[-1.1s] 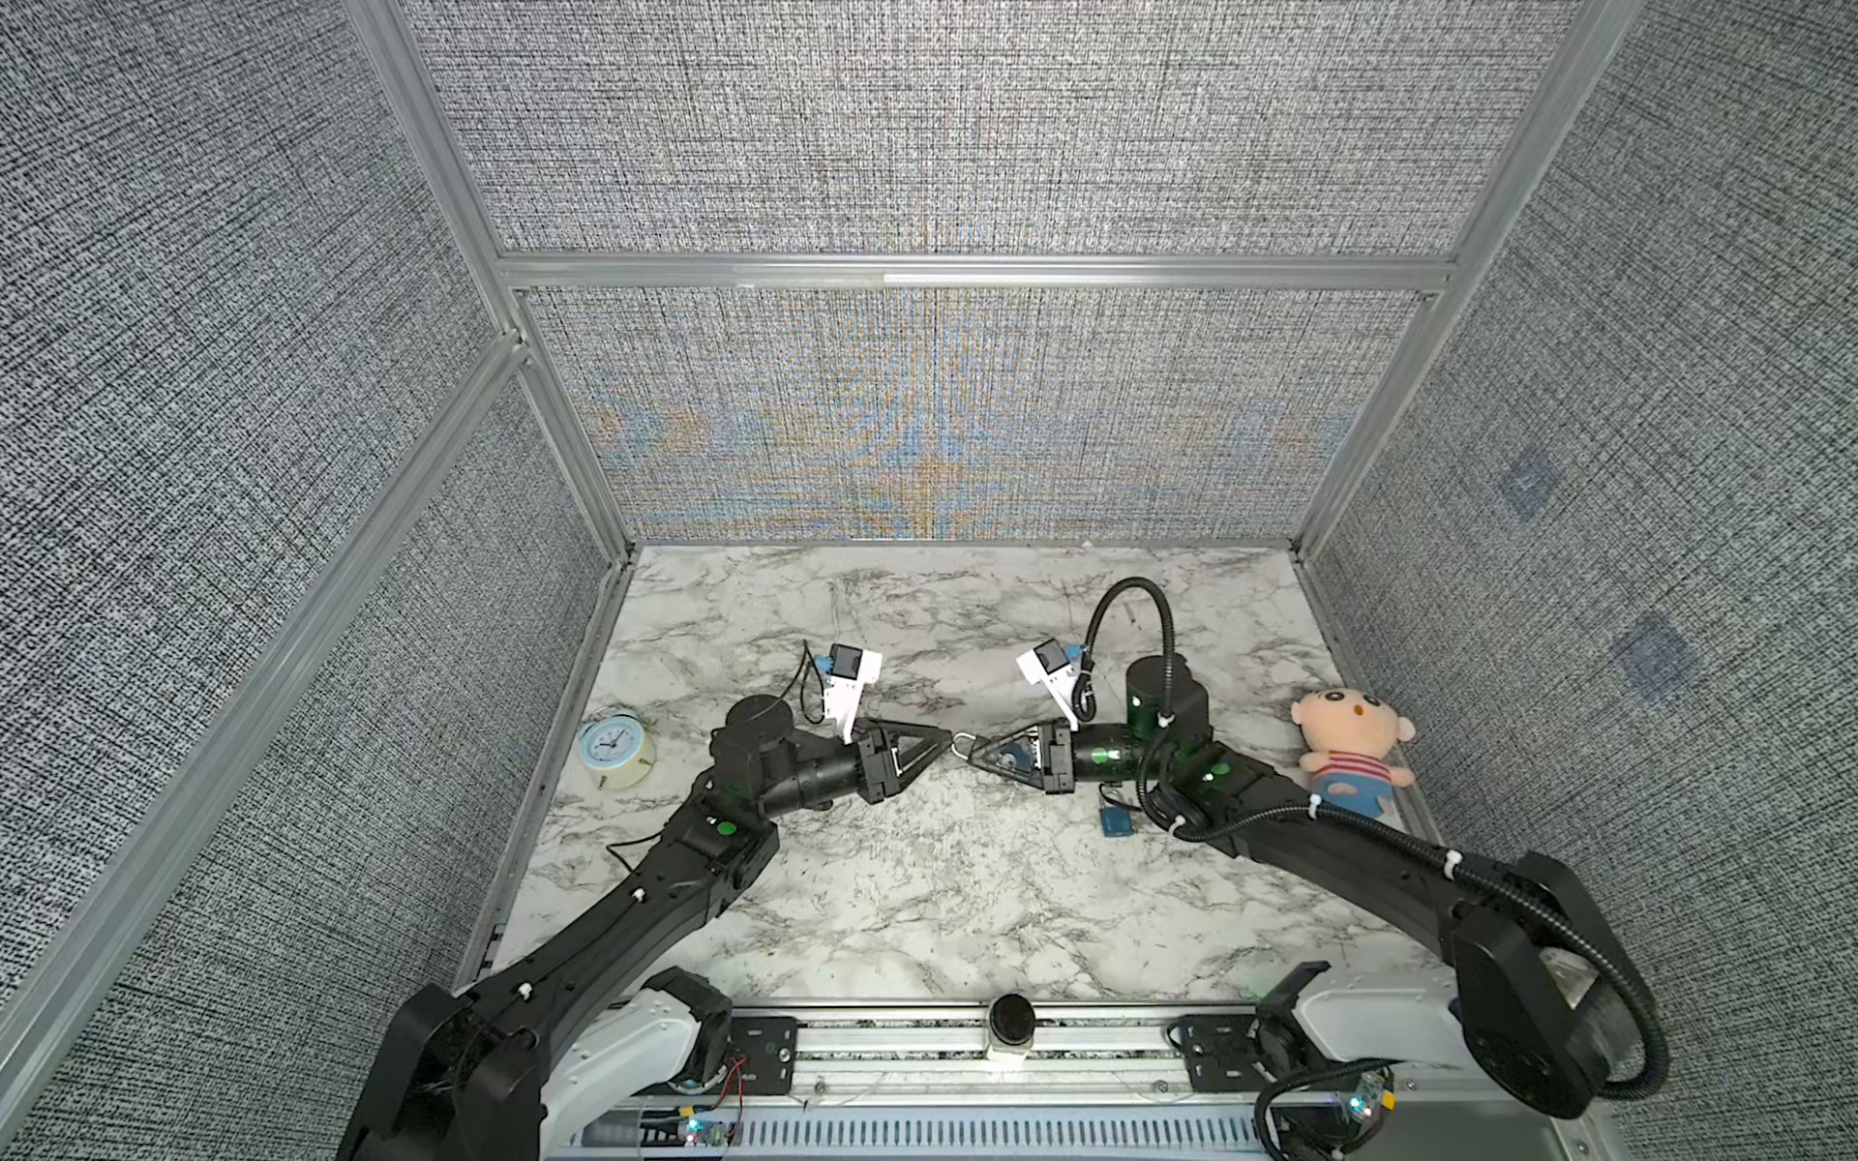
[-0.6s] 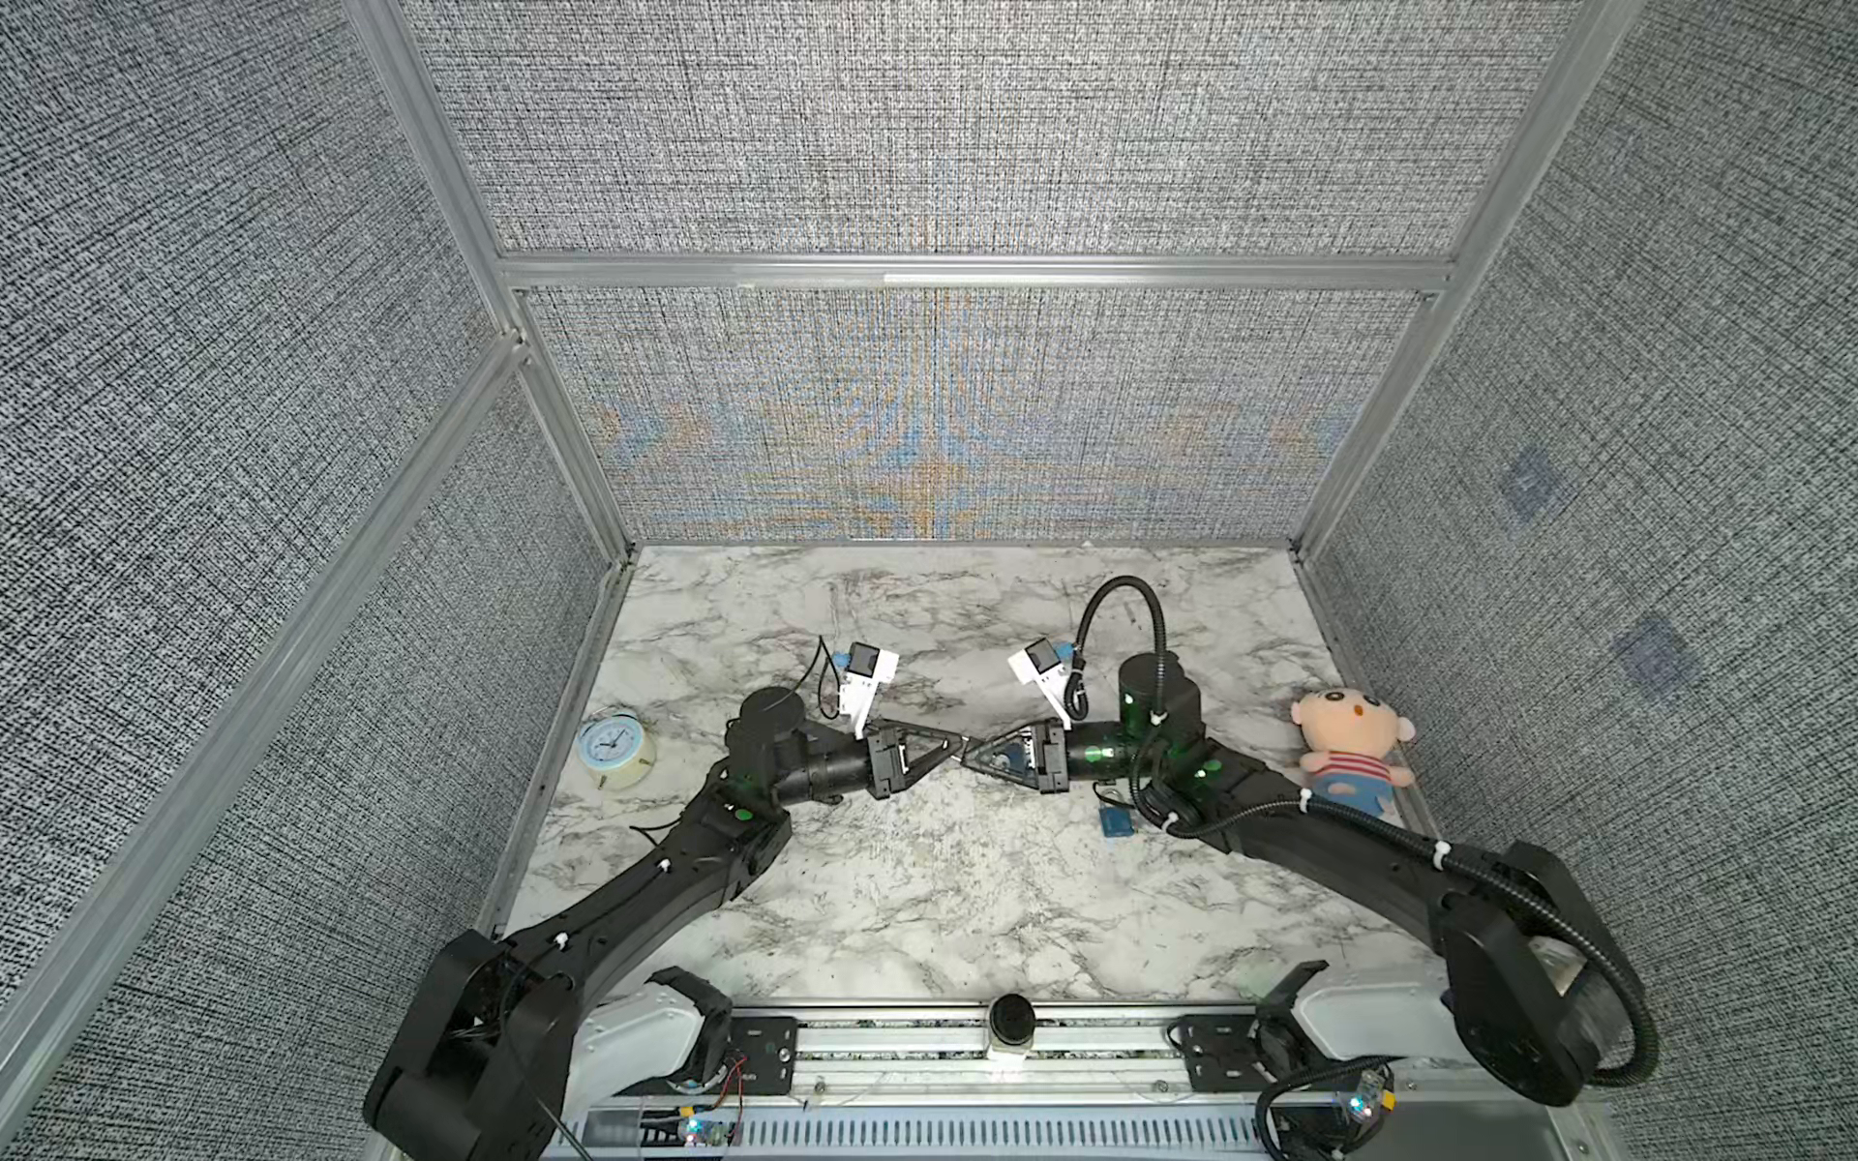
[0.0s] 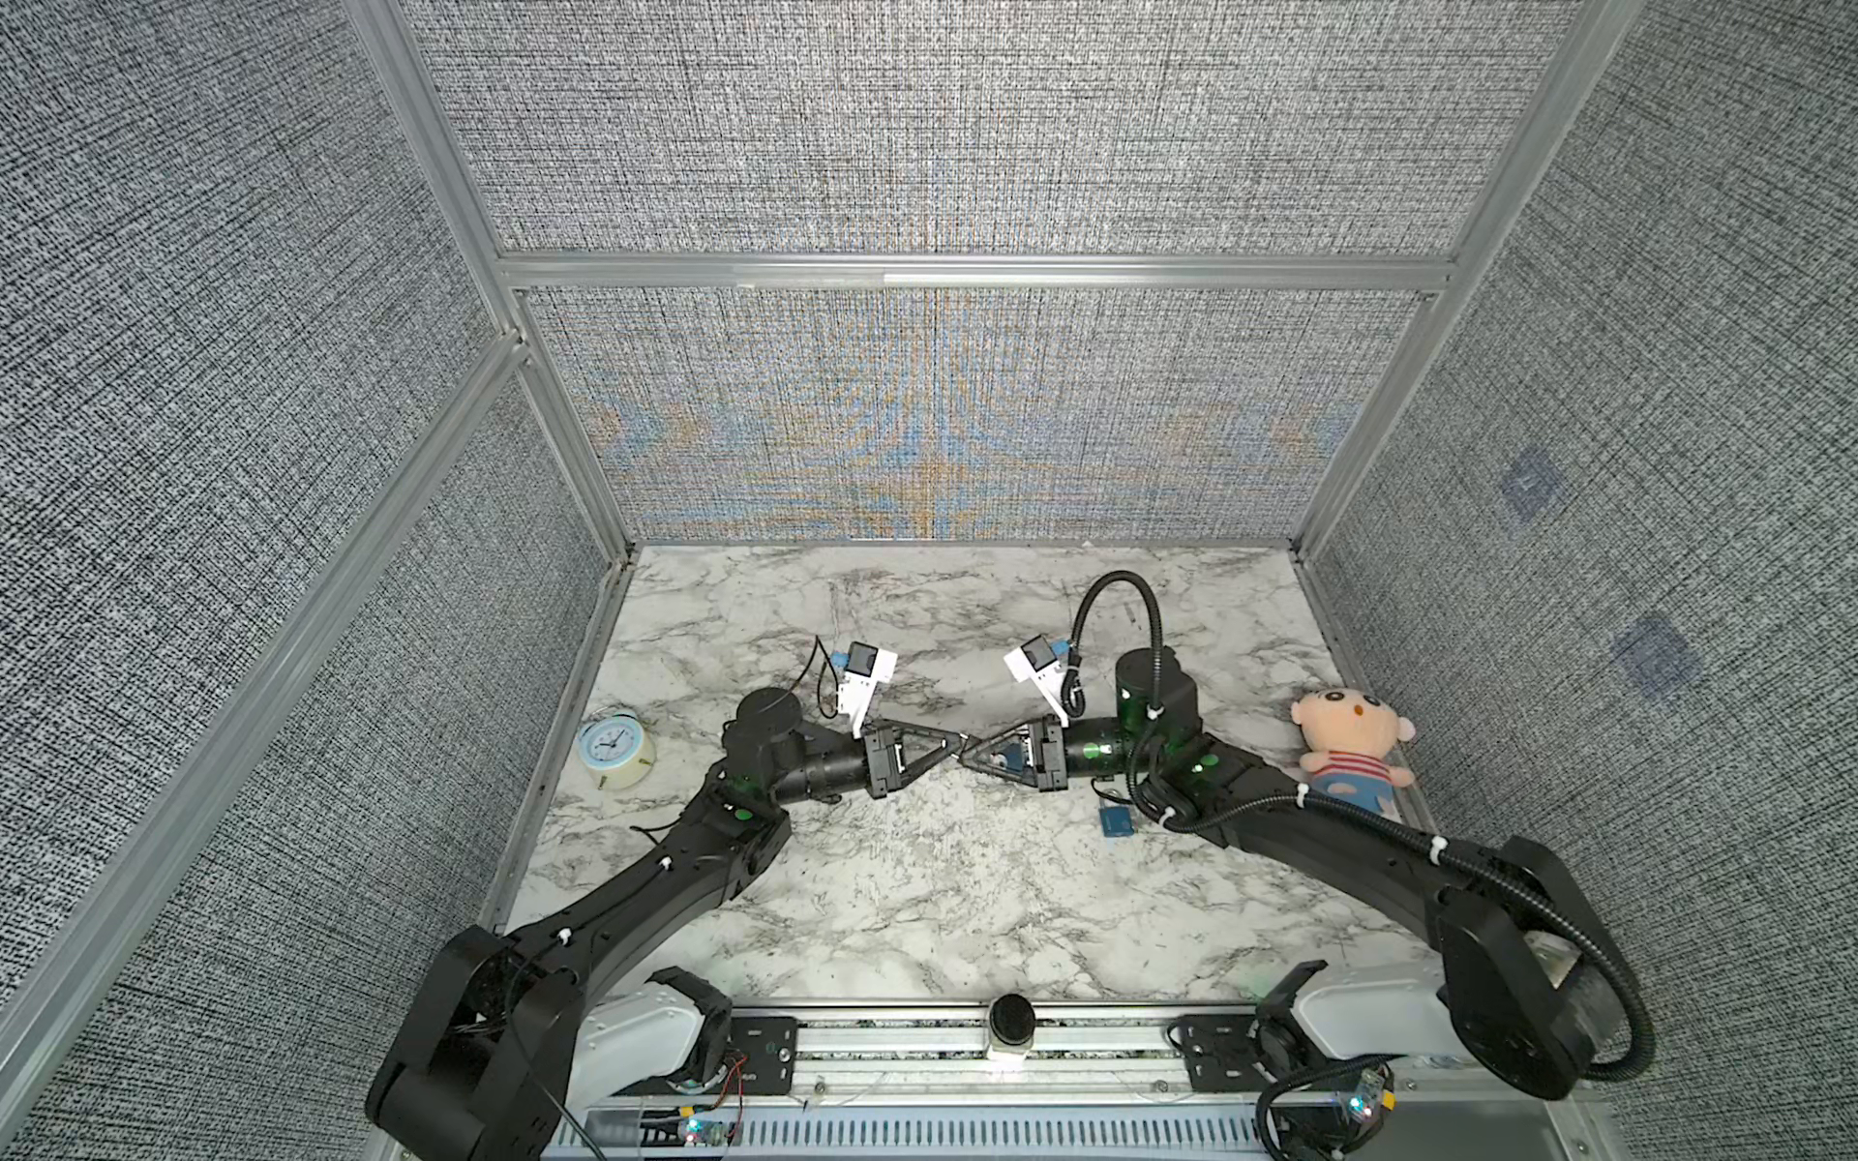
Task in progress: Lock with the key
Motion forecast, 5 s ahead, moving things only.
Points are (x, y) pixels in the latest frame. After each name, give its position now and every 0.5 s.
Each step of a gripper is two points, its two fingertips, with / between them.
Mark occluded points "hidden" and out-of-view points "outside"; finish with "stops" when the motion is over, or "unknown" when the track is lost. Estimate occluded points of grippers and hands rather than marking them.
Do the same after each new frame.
small black padlock: (975, 752) (970, 755) (970, 752) (967, 749) (969, 756) (974, 792) (978, 828) stops
robot's left gripper: (960, 742)/(960, 742) (957, 744)/(958, 744) (955, 740)/(956, 741) (954, 741)/(955, 742) (955, 739)/(956, 739) (961, 786)/(962, 786) (975, 817)/(976, 817) (966, 821)/(977, 821) (949, 793)/(963, 794) (905, 754)/(921, 754) (896, 759)/(913, 758)
robot's right gripper: (962, 758)/(962, 757) (983, 754)/(987, 751) (985, 765)/(988, 762) (992, 774)/(993, 774) (1027, 762)/(1027, 762) (1045, 754)/(1046, 754) (1041, 764)/(1042, 764) (1036, 770)/(1036, 770) (1016, 780)/(1017, 780) (1004, 811)/(1005, 810) (990, 815)/(999, 814)

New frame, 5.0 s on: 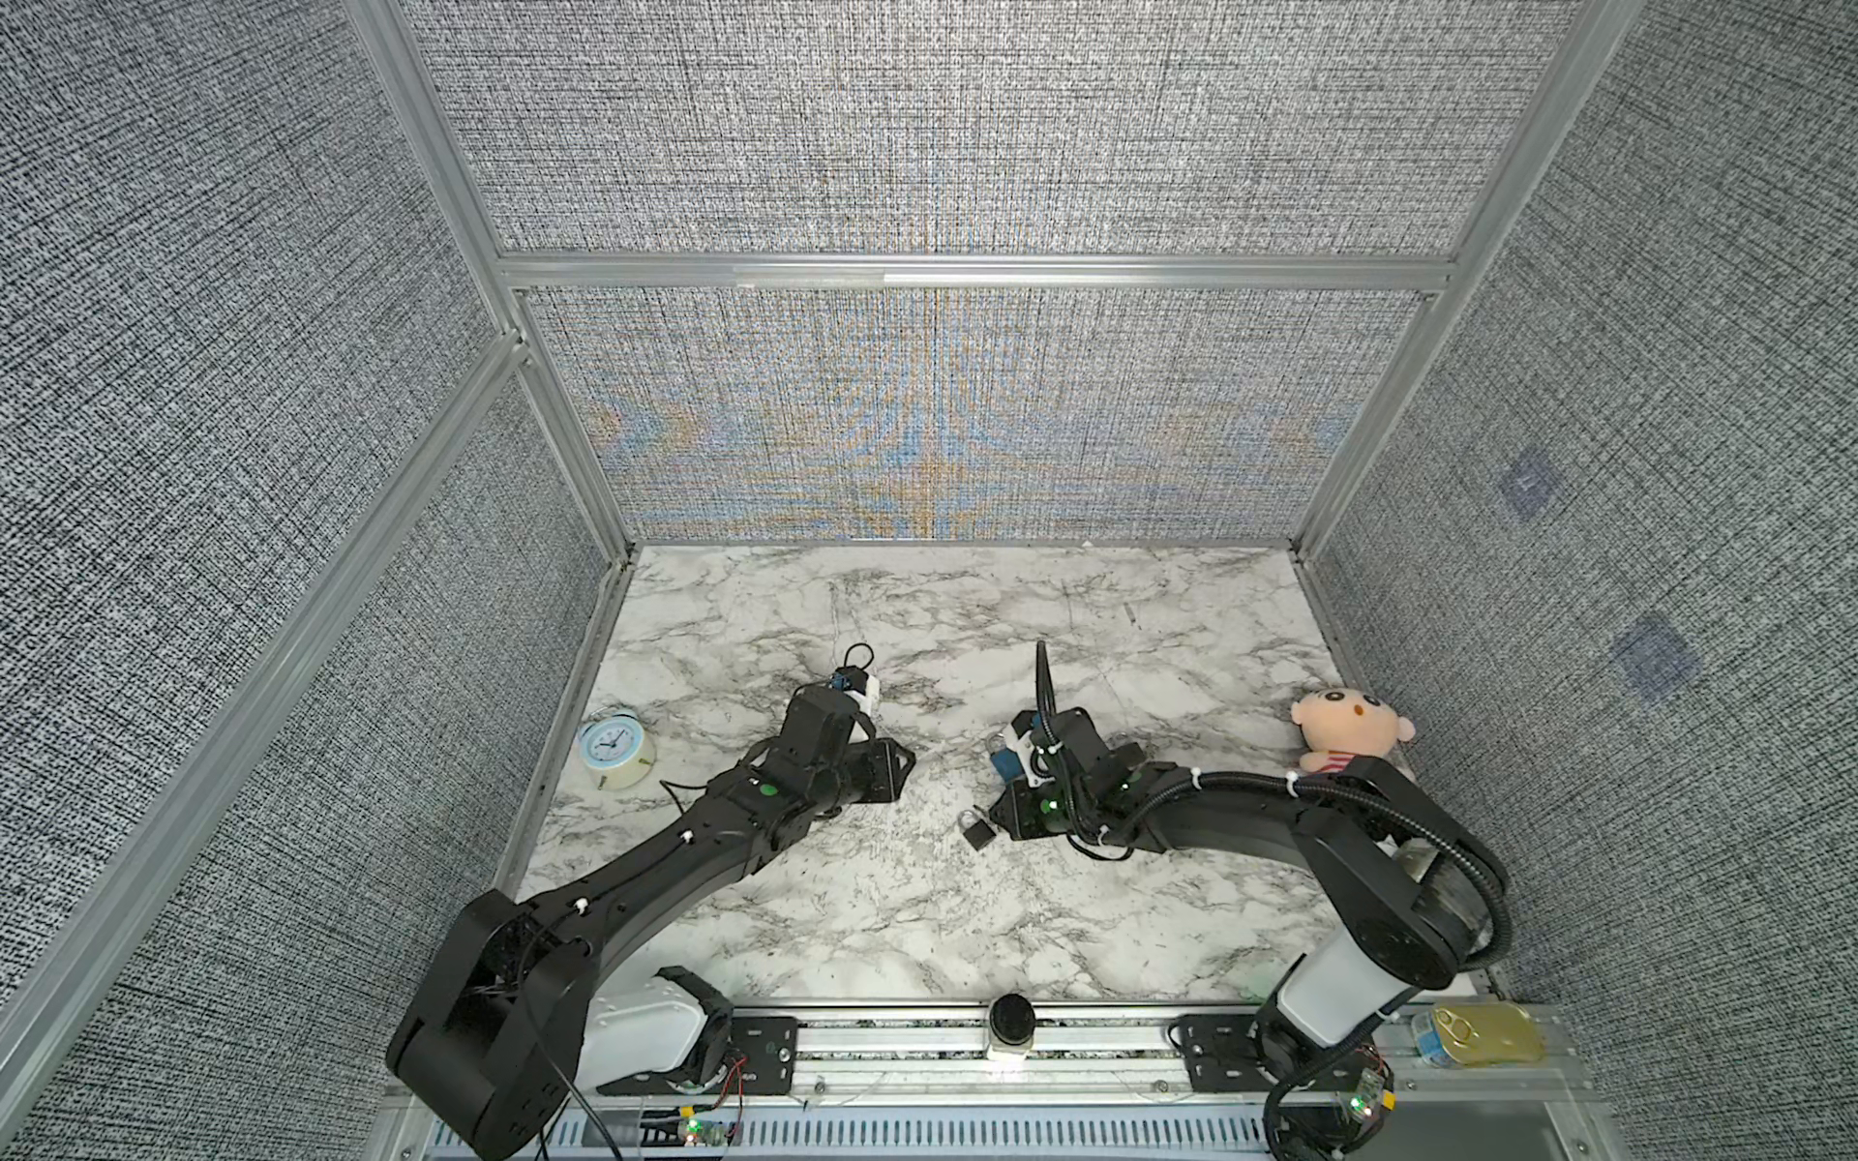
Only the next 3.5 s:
robot's left gripper: (896, 759)/(913, 758) (856, 735)/(883, 733) (755, 688)/(832, 674) (638, 716)/(715, 684) (646, 742)/(721, 721) (663, 714)/(738, 702) stops
robot's right gripper: (990, 815)/(999, 814) (996, 769)/(1023, 765) (1106, 679)/(1177, 686) (1244, 702)/(1321, 733) (1229, 707)/(1305, 729) (1216, 697)/(1291, 714) stops

